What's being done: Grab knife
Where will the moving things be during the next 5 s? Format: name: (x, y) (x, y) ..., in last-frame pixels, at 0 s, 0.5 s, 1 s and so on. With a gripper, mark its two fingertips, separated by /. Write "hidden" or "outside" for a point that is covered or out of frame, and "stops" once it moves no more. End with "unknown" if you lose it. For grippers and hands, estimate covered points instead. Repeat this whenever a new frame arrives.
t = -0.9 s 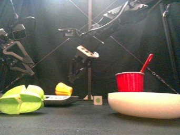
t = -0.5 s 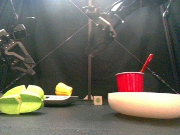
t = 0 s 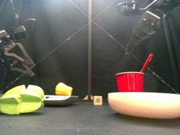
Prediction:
left gripper: (34, 66)/(34, 75) (33, 66)/(33, 76) (33, 67)/(32, 77) (33, 67)/(32, 77) stops
right gripper: (129, 55)/(126, 54) (148, 61)/(142, 63) (143, 65)/(139, 65) (140, 68)/(138, 67) (143, 69)/(141, 68) (138, 67)/(136, 66) (138, 63)/(140, 66) (141, 59)/(146, 65) (144, 56)/(148, 65) (144, 60)/(149, 70) (143, 65)/(148, 74)

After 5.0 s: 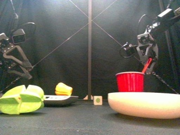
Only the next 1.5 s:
red plastic knife: (141, 78) (140, 77) (138, 75) (136, 73)
right gripper: (143, 65)/(148, 74) (143, 68)/(147, 75) (141, 67)/(143, 69) (139, 63)/(141, 66)

